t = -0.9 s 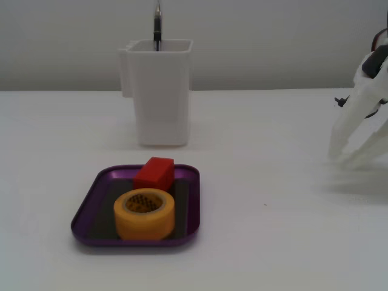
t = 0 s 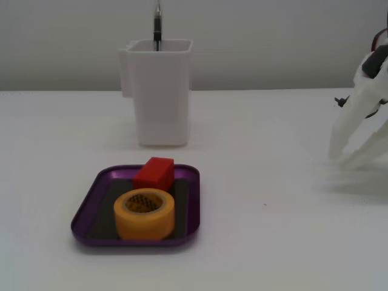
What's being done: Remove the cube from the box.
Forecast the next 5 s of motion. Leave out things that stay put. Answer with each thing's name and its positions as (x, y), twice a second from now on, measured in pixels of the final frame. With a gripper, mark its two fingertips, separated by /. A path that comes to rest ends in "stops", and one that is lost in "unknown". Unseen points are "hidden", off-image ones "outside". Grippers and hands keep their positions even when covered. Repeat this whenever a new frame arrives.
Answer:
red block: (154, 176) (154, 176) (154, 176) (154, 176) (154, 176) (155, 177) (165, 176) (148, 113) (205, 50) (248, 119) (281, 176)
white robot gripper: (332, 159)/(342, 167) (322, 106)/(329, 118) (300, 59)/(317, 78) (202, 102)/(264, 130) (153, 139)/(213, 162) (130, 169)/(179, 186) (145, 184)/(178, 194) (127, 116)/(160, 130) (187, 44)/(222, 59) (229, 120)/(265, 128) (261, 180)/(298, 184)

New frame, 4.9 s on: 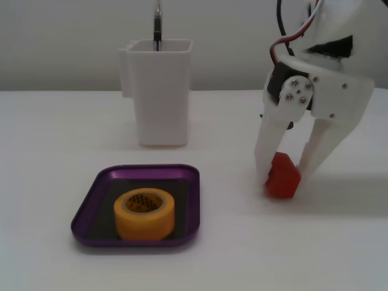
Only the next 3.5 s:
red block: (283, 175) (274, 178) (267, 180) stops
white robot gripper: (263, 181)/(299, 184) (253, 177)/(293, 184) (236, 166)/(286, 179) (251, 82)/(303, 120) (280, 18)/(325, 74) (301, 70)/(333, 110) (321, 122)/(341, 145) (337, 164)/(348, 173)

